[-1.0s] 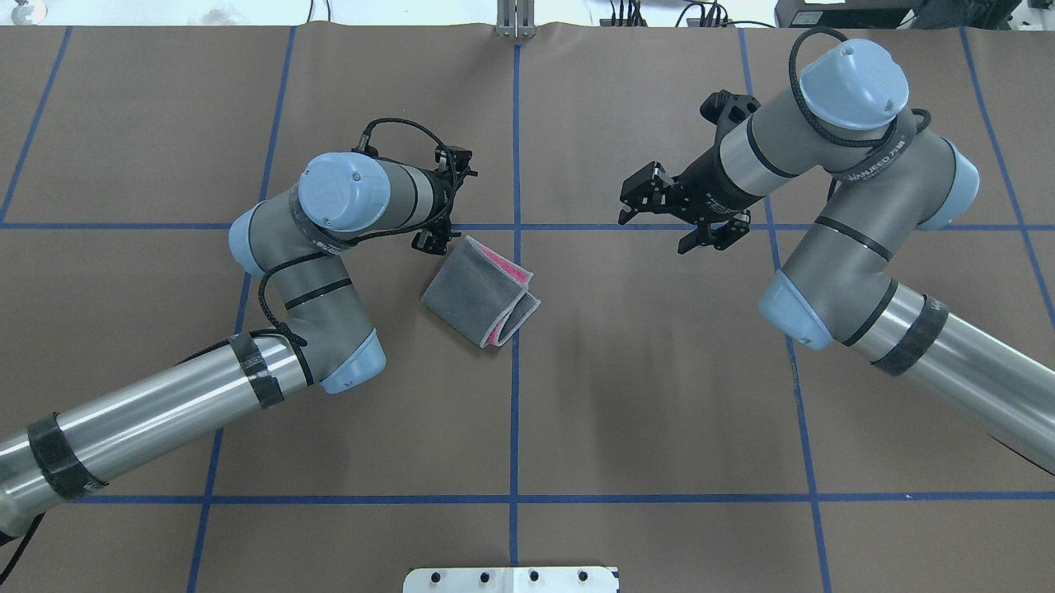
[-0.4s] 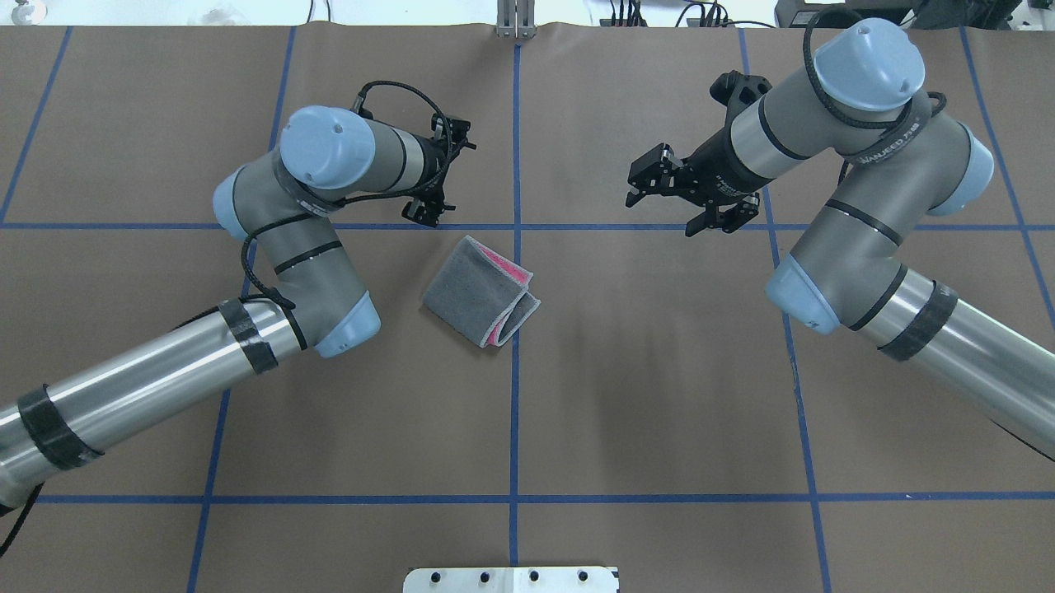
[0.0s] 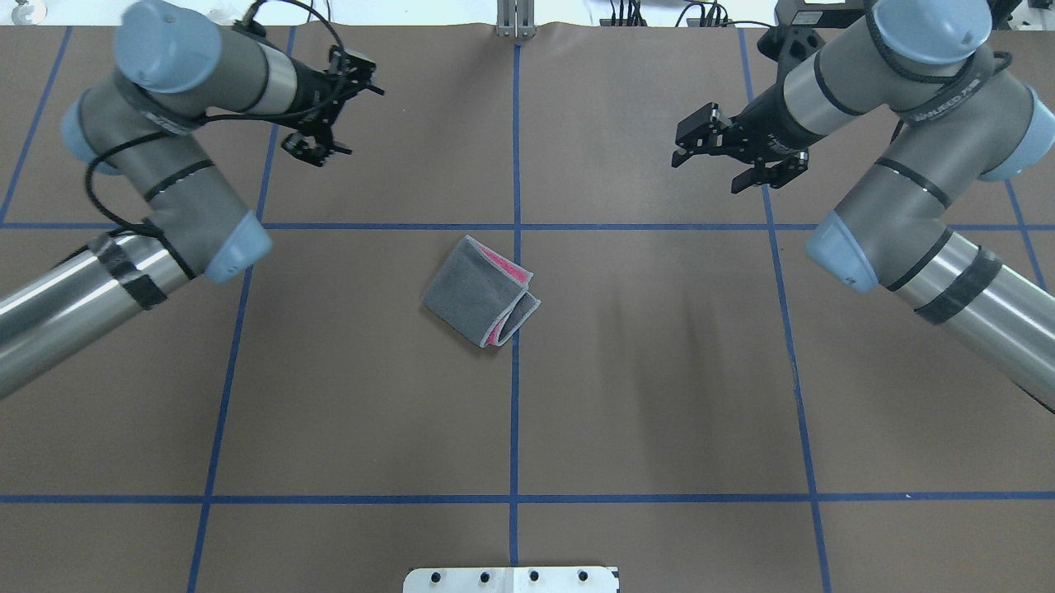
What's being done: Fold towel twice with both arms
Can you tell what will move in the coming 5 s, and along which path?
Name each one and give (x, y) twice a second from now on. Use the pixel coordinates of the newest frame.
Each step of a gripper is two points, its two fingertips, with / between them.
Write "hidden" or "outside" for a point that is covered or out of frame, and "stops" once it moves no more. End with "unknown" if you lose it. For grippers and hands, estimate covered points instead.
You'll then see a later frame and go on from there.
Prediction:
robot's left gripper: (353, 152)/(382, 99) (161, 119)/(211, 87) outside/(43, 106) outside outside outside outside outside stops
robot's right gripper: (675, 164)/(730, 188) (786, 132)/(849, 143) (954, 147)/(1024, 140) outside outside outside outside outside outside outside outside

